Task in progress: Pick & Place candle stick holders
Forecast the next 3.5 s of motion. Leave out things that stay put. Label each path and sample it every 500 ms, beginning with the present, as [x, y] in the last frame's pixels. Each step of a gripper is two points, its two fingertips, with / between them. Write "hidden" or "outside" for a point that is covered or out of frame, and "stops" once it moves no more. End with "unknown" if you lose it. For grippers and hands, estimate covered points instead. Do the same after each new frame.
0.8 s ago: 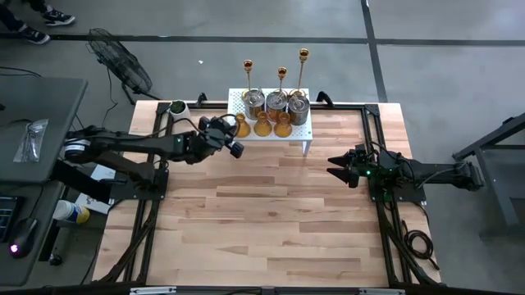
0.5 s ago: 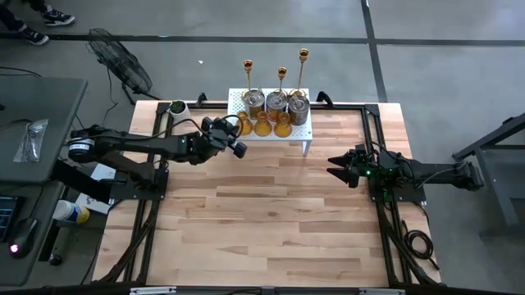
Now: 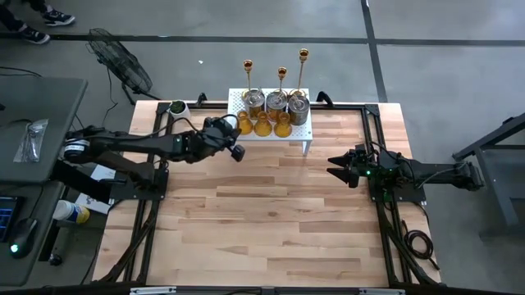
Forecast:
robot's left gripper: [241, 129]/[241, 129] [241, 153]/[241, 153] [221, 162]/[221, 162] [207, 164]/[207, 164] stops

